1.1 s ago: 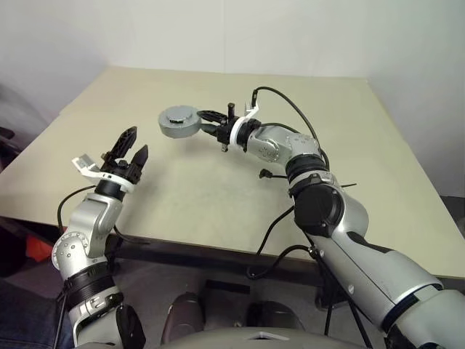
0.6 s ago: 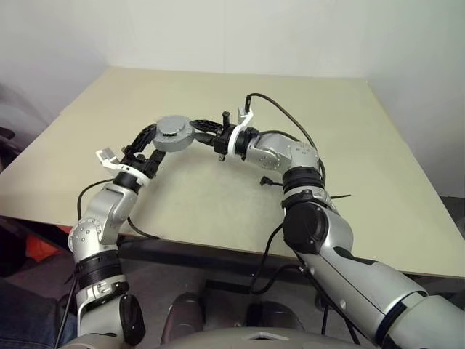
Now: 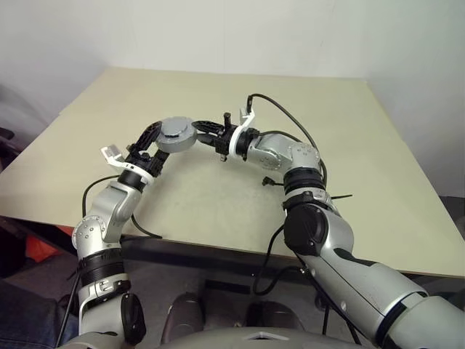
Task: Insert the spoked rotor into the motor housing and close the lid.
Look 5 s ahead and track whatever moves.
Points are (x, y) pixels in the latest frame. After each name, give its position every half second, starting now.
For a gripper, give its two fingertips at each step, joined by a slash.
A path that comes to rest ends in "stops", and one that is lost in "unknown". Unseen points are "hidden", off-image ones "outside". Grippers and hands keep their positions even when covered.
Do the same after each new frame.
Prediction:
grey round motor housing with lid: (176, 135) (177, 132) (177, 132) (176, 132) (171, 133) (149, 144) (124, 165) (124, 174) (126, 177) (130, 182) (133, 182)
left gripper: (161, 121)/(172, 142) (165, 121)/(172, 140) (166, 121)/(172, 139) (166, 121)/(172, 139) (161, 122)/(167, 140) (138, 134)/(144, 152) (114, 156)/(121, 172) (115, 163)/(121, 181) (115, 164)/(122, 188) (132, 179)/(134, 200) (179, 176)/(171, 191)
right gripper: (192, 124)/(194, 136) (192, 122)/(195, 134) (192, 121)/(195, 134) (192, 121)/(195, 135) (194, 117)/(198, 134) (204, 107)/(210, 127) (207, 113)/(212, 132) (206, 114)/(211, 133) (205, 115)/(210, 135) (202, 120)/(209, 139) (210, 124)/(219, 138)

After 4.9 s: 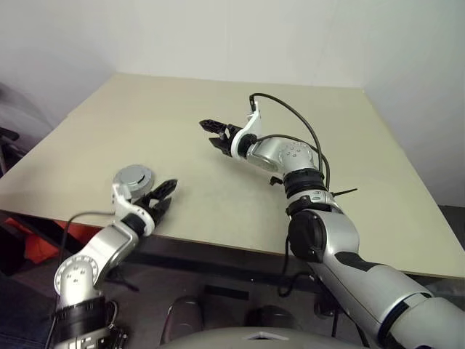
left gripper: (177, 180)/(171, 198) (190, 162)/(171, 164) (195, 162)/(175, 157) (201, 159)/(180, 151) (201, 160)/(180, 153) (199, 162)/(177, 155) (198, 164)/(177, 158) (198, 167)/(177, 161) stops
right gripper: (199, 122)/(209, 139) (255, 131)/(263, 136) (270, 137)/(281, 134) (274, 137)/(290, 128) (282, 131)/(295, 118) (321, 123)/(319, 99) (365, 153)/(340, 135) (362, 151)/(335, 134) (355, 147)/(337, 135) (360, 148)/(342, 137) (364, 150)/(346, 138)

